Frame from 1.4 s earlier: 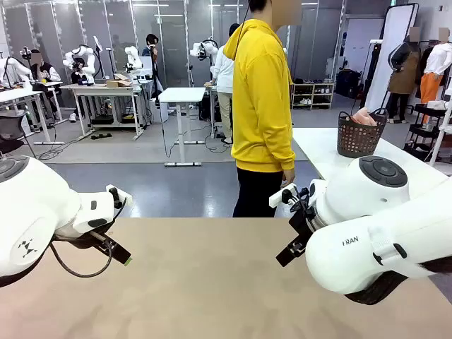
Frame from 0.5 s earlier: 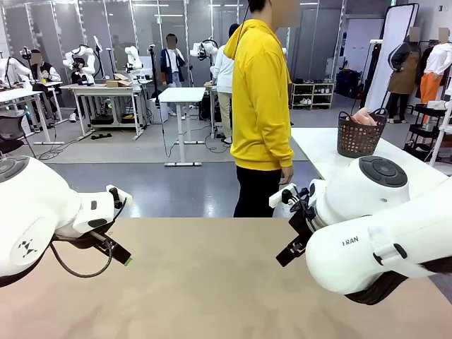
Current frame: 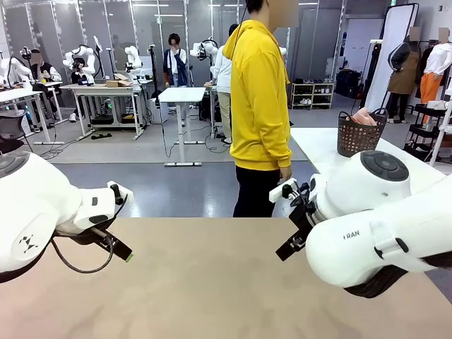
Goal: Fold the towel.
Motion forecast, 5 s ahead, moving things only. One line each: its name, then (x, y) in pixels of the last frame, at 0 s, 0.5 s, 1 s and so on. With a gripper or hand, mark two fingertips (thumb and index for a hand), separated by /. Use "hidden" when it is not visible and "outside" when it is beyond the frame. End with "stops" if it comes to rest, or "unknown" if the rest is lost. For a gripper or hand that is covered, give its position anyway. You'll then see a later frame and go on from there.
black perforated basket: (361, 135) (361, 135) (361, 135) (361, 135) (361, 135) (360, 135) (357, 133) (355, 132) (345, 132) (312, 140) (295, 157)
pink towel: (361, 129) (361, 129) (361, 129) (361, 129) (361, 129) (360, 128) (357, 127) (355, 126) (345, 126) (312, 132) (295, 148)
hand on the left: (290, 177)/(282, 183) (290, 176)/(283, 183) (290, 176)/(283, 182) (291, 174)/(284, 181) (292, 165)/(287, 172) (297, 157)/(294, 163) (314, 145)/(314, 152) (331, 132)/(333, 141) (337, 124)/(342, 134) (303, 131)/(310, 140) (274, 138)/(285, 149)
hand on the right: outside outside outside outside outside outside outside outside outside (308, 118)/(316, 124) (299, 129)/(306, 135)
robot's left gripper: (129, 260)/(107, 244) (140, 233)/(119, 226) (80, 192)/(69, 203) outside outside stops
robot's right gripper: (305, 242)/(281, 260) (305, 217)/(282, 229) (336, 200)/(322, 191) (406, 218)/(402, 192) outside outside stops

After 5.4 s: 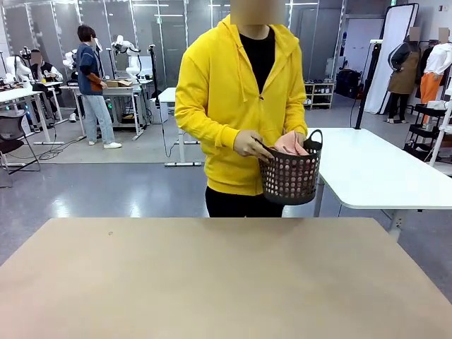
black perforated basket: (290, 171) (318, 192) (346, 214) stops
pink towel: (290, 160) (318, 180) (346, 201) (344, 210) (343, 218) (349, 177) (302, 102) (267, 133) (238, 191) (209, 250) (211, 246)
hand on the left: (263, 143)/(274, 157) (288, 154)/(295, 172) (314, 165)/(315, 186) (331, 185)/(331, 202) (346, 202)/(344, 215) (348, 151)/(349, 162) (249, 40)/(258, 49) (227, 65)/(235, 73) (230, 126)/(236, 134) (232, 187)/(237, 194) (231, 179)/(234, 185)
hand on the right: (297, 138)/(303, 146) (327, 154)/(336, 166) (358, 171)/(369, 186) (357, 173)/(369, 187) (356, 174)/(368, 188) (356, 174)/(369, 188) (357, 174)/(369, 188) (330, 173)/(339, 184) (296, 171)/(301, 179) (262, 169)/(263, 174) (255, 185)/(257, 198)

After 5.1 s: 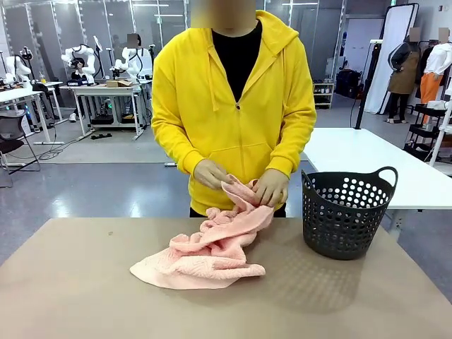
pink towel: (212, 245) (216, 227) (222, 224) (214, 232) (212, 208) (214, 203) (216, 205) (218, 207) stops
hand on the left: (230, 177)/(233, 184) (208, 162)/(209, 174) (195, 185)/(200, 194) (154, 185)/(161, 194) (131, 141)/(137, 151) (127, 133)/(132, 143) (126, 137)/(130, 147) (125, 140)/(128, 150) (126, 143)/(129, 154) (125, 146)/(128, 157) (120, 146)/(124, 157)
hand on the right: (254, 189)/(256, 203) (261, 146)/(254, 165) (274, 142)/(272, 152) (266, 177)/(261, 190) (285, 149)/(281, 166) (294, 141)/(291, 157) (299, 142)/(295, 156) (303, 144)/(299, 156) (307, 145)/(305, 156) stops
robot's right gripper: outside outside outside outside outside outside outside outside (428, 124)/(429, 144) (416, 119)/(419, 141) (408, 112)/(412, 136)

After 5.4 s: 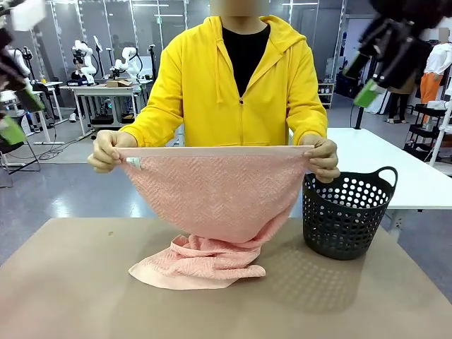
hand on the left: (117, 146)/(120, 157) (117, 141)/(119, 151) (117, 137)/(120, 147) (116, 137)/(119, 147) (116, 137)/(119, 147) (115, 136)/(118, 145) (117, 138)/(119, 148) (119, 142)/(121, 153) (121, 147)/(123, 159) (152, 183)/(152, 195) (191, 227)/(186, 239)
hand on the right: (306, 143)/(304, 155) (306, 140)/(304, 150) (307, 136)/(305, 147) (306, 136)/(305, 147) (306, 136)/(304, 147) (305, 135)/(304, 145) (304, 136)/(304, 146) (303, 138)/(302, 149) (302, 140)/(301, 152) (281, 176)/(280, 191) (255, 221)/(254, 240)
robot's left gripper: (20, 141)/(38, 113) (90, 126)/(107, 96) (114, 126)/(129, 98) (125, 147)/(139, 121) (131, 165)/(143, 142) (140, 167)/(142, 162) stops
robot's right gripper: (349, 79)/(358, 105) (313, 73)/(325, 100) (300, 95)/(311, 120) (287, 122)/(295, 146) (281, 146)/(288, 169) (277, 166)/(279, 173) (278, 171)/(278, 171) stops

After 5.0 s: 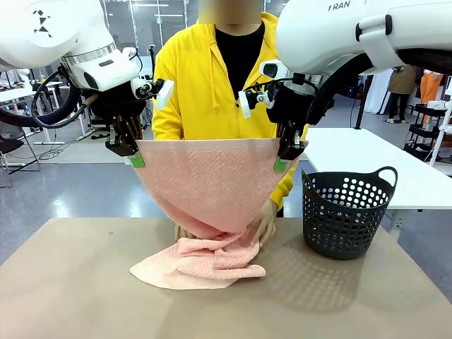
pink towel: (215, 205) (213, 199) (218, 175) (215, 195) (212, 210) (211, 212) (211, 210) (212, 207) (212, 201) (212, 195) (212, 193)
hand on the left: (191, 227)/(186, 239) (174, 170)/(174, 183) (164, 146)/(168, 159) (172, 170)/(176, 184) (189, 190)/(193, 203) (197, 184)/(202, 196) (197, 161)/(199, 172) (192, 138)/(190, 149) (165, 135)/(164, 146) (138, 132)/(138, 143) (119, 133)/(121, 144)
hand on the right: (255, 221)/(254, 240) (275, 154)/(271, 167) (277, 120)/(274, 132) (277, 157)/(273, 171) (272, 183)/(265, 197) (266, 174)/(258, 186) (265, 152)/(256, 163) (266, 134)/(259, 143) (277, 131)/(273, 142) (288, 129)/(286, 141) (299, 131)/(298, 143)

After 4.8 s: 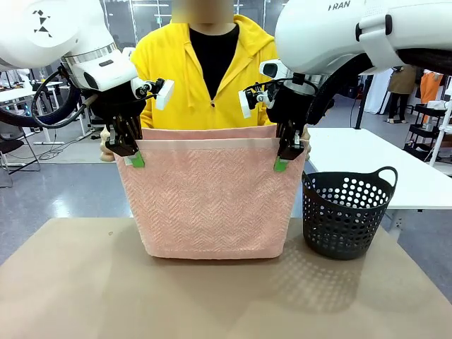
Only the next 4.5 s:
hand on the left: (121, 130)/(123, 142) (118, 134)/(121, 146) (118, 137)/(121, 149) (118, 138)/(121, 150) (119, 137)/(123, 150) (121, 136)/(126, 147) (120, 132)/(125, 143) (119, 128)/(124, 139) (117, 125)/(122, 135) (115, 123)/(120, 133)
hand on the right: (295, 127)/(295, 140) (299, 133)/(298, 145) (298, 136)/(297, 148) (299, 137)/(298, 148) (302, 134)/(299, 145) (304, 132)/(301, 141) (303, 129)/(299, 138) (301, 126)/(298, 135) (300, 123)/(296, 132) (298, 121)/(295, 130)
robot's left gripper: (141, 166)/(142, 165) (141, 166)/(142, 165) (142, 166)/(142, 165) (142, 166)/(142, 165) (136, 170)/(145, 153) (133, 144)/(141, 122) (125, 129)/(135, 101) (131, 140)/(143, 114) (138, 151)/(149, 128) (146, 158)/(149, 151)
robot's right gripper: (278, 170)/(278, 171) (278, 170)/(278, 171) (278, 170)/(278, 171) (278, 170)/(278, 171) (277, 160)/(281, 176) (280, 132)/(285, 152) (280, 105)/(287, 130) (276, 112)/(282, 136) (271, 125)/(278, 147) (268, 144)/(272, 159)

